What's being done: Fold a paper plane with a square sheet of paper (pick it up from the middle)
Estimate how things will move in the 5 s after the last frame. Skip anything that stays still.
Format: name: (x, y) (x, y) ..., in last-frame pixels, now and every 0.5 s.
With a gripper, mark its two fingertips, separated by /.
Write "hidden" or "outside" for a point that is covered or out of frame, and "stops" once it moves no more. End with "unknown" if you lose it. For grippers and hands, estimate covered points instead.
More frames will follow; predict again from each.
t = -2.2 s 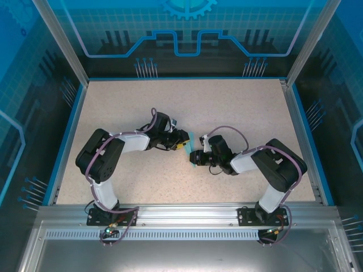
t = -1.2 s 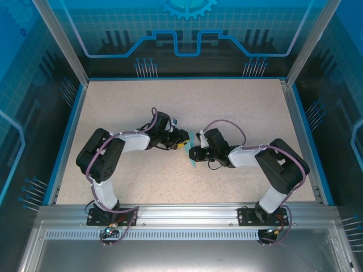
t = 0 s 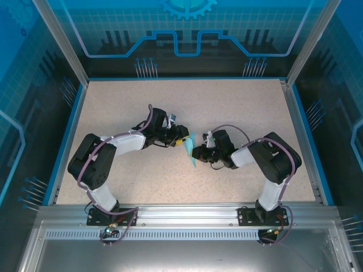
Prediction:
robot's left gripper: (185, 140)/(190, 135) (188, 143)/(193, 139) (190, 143)/(194, 139) (189, 138)/(194, 135) (190, 144)/(195, 141) stops
robot's right gripper: (191, 154)/(191, 155) (191, 154)/(192, 154) (191, 154)/(192, 154) (192, 153)/(192, 154) (192, 153)/(192, 154) (191, 153)/(192, 154) (192, 154)/(192, 155) (194, 156)/(195, 157) (193, 158)/(195, 158) (195, 161)/(196, 162) (195, 162)/(197, 162)

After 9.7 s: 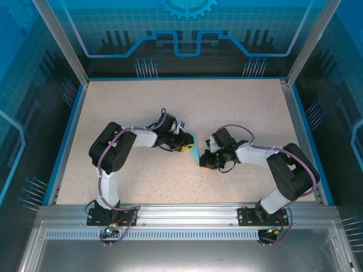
robot's left gripper: (190, 147)/(194, 144) (191, 147)/(194, 144) (190, 145)/(196, 141) (191, 141)/(196, 138) (190, 141)/(195, 138) (188, 140)/(193, 137) (183, 135)/(188, 133) (180, 128)/(185, 126) (191, 131)/(196, 130) (194, 145)/(198, 143) (194, 144)/(198, 142)
robot's right gripper: (200, 165)/(201, 166) (195, 159)/(196, 160) (195, 161)/(196, 161) (195, 161)/(196, 161) (195, 161)/(196, 161) (195, 161)/(196, 161) (195, 161)/(196, 161) (195, 161)/(196, 161) (195, 161)/(196, 161) (195, 161)/(196, 161) (192, 157)/(194, 158)

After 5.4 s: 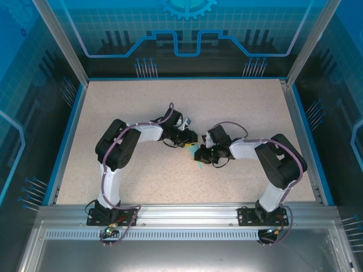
robot's left gripper: (193, 144)/(198, 142) (193, 144)/(197, 142) (193, 144)/(197, 142) (193, 144)/(197, 142) (193, 144)/(197, 142) (192, 142)/(197, 140) (193, 145)/(196, 143) (193, 149)/(197, 147) (189, 144)/(192, 143) (185, 139)/(189, 137) (182, 135)/(186, 133)
robot's right gripper: (195, 159)/(196, 160) (197, 163)/(199, 164) (201, 169)/(203, 170) (199, 161)/(201, 162) (194, 157)/(196, 158) stops

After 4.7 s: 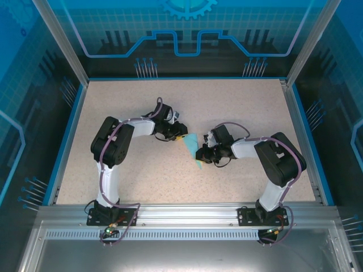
robot's left gripper: (183, 136)/(187, 134) (179, 133)/(183, 131) (185, 129)/(188, 127) (190, 142)/(194, 140) stops
robot's right gripper: (196, 159)/(196, 160) (196, 159)/(196, 159) (195, 159)/(196, 159) (195, 159)/(196, 159) (190, 151)/(192, 152) (189, 153)/(191, 154) (191, 157)/(194, 158) (193, 162)/(195, 162) (195, 164)/(197, 165) (197, 168)/(200, 169) (197, 163)/(199, 164)

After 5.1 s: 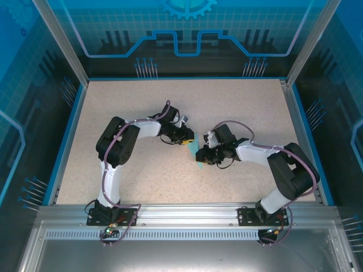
robot's left gripper: (191, 142)/(194, 140) (191, 142)/(194, 140) (188, 139)/(192, 138) (180, 129)/(183, 127) (178, 131)/(185, 129) (187, 143)/(197, 141) (185, 145)/(195, 144) (183, 144)/(187, 144) (179, 147)/(180, 147) stops
robot's right gripper: (195, 160)/(198, 161) (194, 162)/(196, 162) (195, 162)/(197, 162) (195, 162)/(196, 162) (207, 148)/(210, 149) (213, 152)/(217, 154) (213, 153)/(216, 155) (203, 152)/(207, 154) (194, 151)/(200, 153) (192, 151)/(199, 152) (190, 154)/(197, 155)

